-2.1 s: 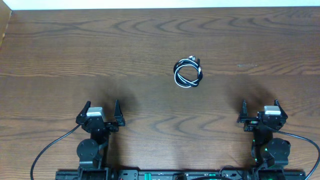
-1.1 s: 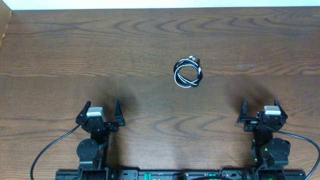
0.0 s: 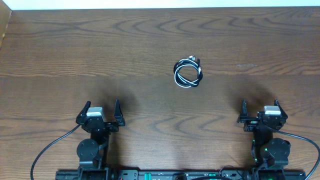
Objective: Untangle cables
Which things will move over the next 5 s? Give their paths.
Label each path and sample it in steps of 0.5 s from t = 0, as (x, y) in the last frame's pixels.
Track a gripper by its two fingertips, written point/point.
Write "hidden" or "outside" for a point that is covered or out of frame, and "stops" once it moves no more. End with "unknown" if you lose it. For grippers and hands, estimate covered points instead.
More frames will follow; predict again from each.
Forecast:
robot's left gripper: (90, 102)/(117, 101) (90, 102)/(117, 101) (89, 102)/(116, 101) (89, 102)/(116, 101) (89, 100)/(114, 100) (86, 83)/(115, 84) (96, 63)/(112, 65) (100, 53)/(126, 58) (108, 46)/(133, 52) (112, 49)/(135, 51) (147, 59)/(165, 67)
robot's right gripper: (244, 100)/(273, 101) (244, 100)/(273, 101) (244, 100)/(273, 101) (242, 101)/(271, 100) (244, 105)/(275, 103) (248, 88)/(282, 84) (240, 53)/(271, 48) (245, 50)/(268, 43) (245, 51)/(273, 45) (247, 46)/(275, 43) (242, 54)/(268, 54)

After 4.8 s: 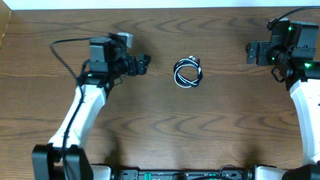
robot's left gripper: (129, 54)/(150, 58) (162, 62)/(177, 76) (172, 71)/(186, 86) (172, 66)/(187, 80) (175, 60)/(192, 73) (178, 62)/(190, 71) (177, 65)/(188, 73) (177, 69)/(186, 75) (181, 71)/(183, 72) (182, 66)/(183, 66) (184, 52)/(185, 53)
robot's right gripper: (247, 47)/(274, 46) (236, 60)/(259, 60) (236, 64)/(257, 65) (236, 66)/(256, 67) (233, 67)/(254, 67) (232, 68)/(253, 68) (231, 68)/(252, 68) (231, 67)/(252, 68) stops

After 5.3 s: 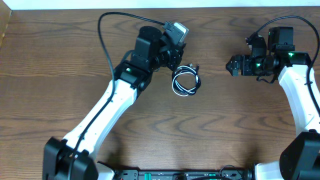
black cable: (186, 80) (186, 80) (186, 80) (186, 80) (186, 80) (188, 81) (190, 84) (181, 80) (166, 73) stops
white cable: (186, 81) (186, 81) (186, 81) (186, 81) (186, 81) (187, 82) (189, 84) (180, 80) (165, 73) stops
robot's left gripper: (183, 42)/(184, 43) (171, 43)/(183, 52) (163, 48)/(180, 59) (165, 62)/(180, 72) (171, 72)/(183, 81) (175, 79)/(182, 83) (179, 80)/(180, 80) (179, 64)/(180, 65) (177, 52)/(178, 53) (164, 55)/(175, 61) (164, 69)/(174, 74)
robot's right gripper: (226, 66)/(248, 66) (218, 68)/(237, 67) (203, 77)/(222, 74) (206, 77)/(226, 75) (208, 76)/(229, 74) (208, 76)/(229, 74) (208, 76)/(229, 74) (208, 76)/(229, 75) (205, 77)/(226, 75) (202, 75)/(223, 74) (207, 73)/(229, 73)

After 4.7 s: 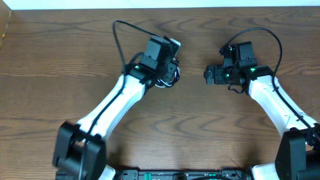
black cable: (166, 73) (166, 73) (166, 73) (166, 73) (168, 73) (170, 61) (176, 56) (185, 63) (185, 67) (186, 75) (203, 74)
white cable: (165, 73) (165, 73) (165, 73) (165, 73) (167, 73) (170, 62) (176, 58) (185, 65) (185, 69) (185, 75) (204, 75)
robot's left gripper: (164, 61)/(174, 67) (162, 69)/(171, 74) (147, 62)/(156, 66) (152, 69)/(160, 72) (157, 71)/(157, 72) (160, 60)/(161, 60) (168, 51)/(169, 51) (177, 56)/(178, 57) (181, 60)/(181, 60) (184, 62)/(185, 62) (181, 61)/(182, 62)
robot's right gripper: (205, 74)/(226, 73) (208, 73)/(230, 73) (207, 72)/(229, 72) (206, 72)/(228, 72) (206, 72)/(228, 72) (205, 73)/(227, 73) (194, 73)/(212, 69) (191, 66)/(204, 59) (190, 64)/(202, 56) (190, 63)/(190, 63) (209, 62)/(209, 62)

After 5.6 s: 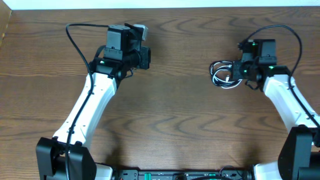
black cable: (225, 73) (216, 74) (214, 69) (216, 69) (217, 68) (221, 70) (223, 70) (226, 69) (220, 73) (220, 71) (209, 80)
white cable: (226, 75) (218, 74) (215, 67) (217, 67) (216, 66) (222, 68) (222, 69) (223, 69) (218, 73) (221, 71) (207, 81)
robot's left gripper: (150, 52)/(151, 52) (164, 58)/(167, 59) (189, 75)/(192, 76) (200, 73)/(206, 79) (202, 66)/(208, 73) (209, 71)/(215, 79) (205, 63)/(212, 72) (214, 58)/(216, 62) (215, 60)/(215, 61) (214, 60)/(215, 61) (202, 57)/(202, 57)
robot's right gripper: (232, 67)/(232, 67) (219, 57)/(219, 57) (227, 44)/(227, 44) (228, 46)/(228, 46) (224, 47)/(224, 47) (221, 46)/(221, 46) (221, 50)/(221, 50) (219, 50)/(219, 50) (218, 52)/(218, 52) (225, 53)/(225, 53) (220, 62)/(245, 63)

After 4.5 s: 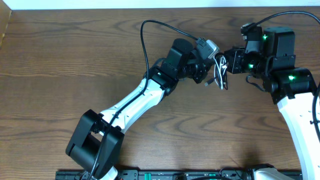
black cable: (220, 71) (209, 80) (209, 80) (209, 80) (208, 79) (206, 77) (209, 60) (213, 64) (214, 64) (214, 63) (210, 64)
white cable: (221, 71) (207, 81) (207, 81) (207, 81) (207, 81) (205, 79) (206, 62) (210, 67) (210, 68) (210, 68) (205, 67)
robot's left gripper: (214, 60)/(215, 61) (202, 57)/(202, 57) (182, 59)/(183, 59) (181, 62)/(182, 63) (180, 64)/(182, 65) (179, 68)/(180, 69) (185, 67)/(190, 71) (197, 67)/(201, 72) (202, 69)/(205, 74) (203, 72)/(203, 73) (189, 73)/(189, 74)
robot's right gripper: (225, 53)/(225, 53) (220, 62)/(245, 63) (214, 72)/(225, 72) (213, 76)/(224, 75) (213, 76)/(222, 75) (216, 75)/(216, 75) (220, 57)/(220, 57) (220, 61)/(220, 61) stops

